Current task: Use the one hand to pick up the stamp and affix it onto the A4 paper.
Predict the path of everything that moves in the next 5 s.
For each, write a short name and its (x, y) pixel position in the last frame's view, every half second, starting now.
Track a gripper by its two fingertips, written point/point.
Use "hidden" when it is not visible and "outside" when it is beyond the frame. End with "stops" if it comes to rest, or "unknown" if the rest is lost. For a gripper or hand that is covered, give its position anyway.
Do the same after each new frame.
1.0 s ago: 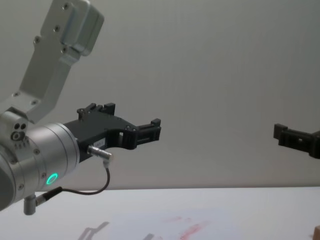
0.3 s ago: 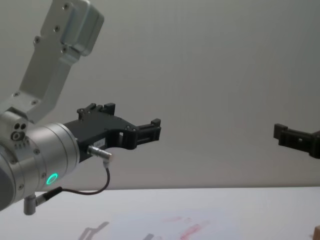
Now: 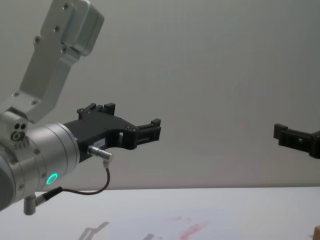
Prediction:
wooden stamp: (318, 235) (318, 235) (318, 235) (318, 235) (318, 235) (318, 235) (319, 235) (313, 225) (286, 224) (249, 231) (212, 239)
right gripper: (277, 131)/(319, 117) (277, 131)/(319, 117) (294, 155)/(319, 141) (300, 191)/(319, 176) (306, 226)/(319, 210) (309, 239)/(319, 226) (315, 239)/(319, 230) (310, 227)/(319, 220) (283, 223)/(297, 218) (246, 232)/(261, 229) (210, 239)/(225, 239)

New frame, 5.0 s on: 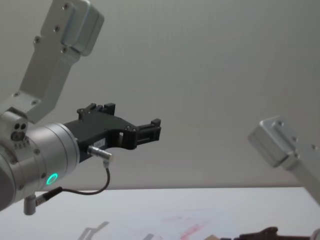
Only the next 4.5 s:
wooden stamp: (212, 239) (206, 239) (215, 206) (259, 207) (302, 208) hidden hidden hidden hidden hidden
right gripper: (210, 239)/(225, 239) (203, 239)/(218, 239) (210, 204)/(226, 197) outside outside outside outside outside outside outside

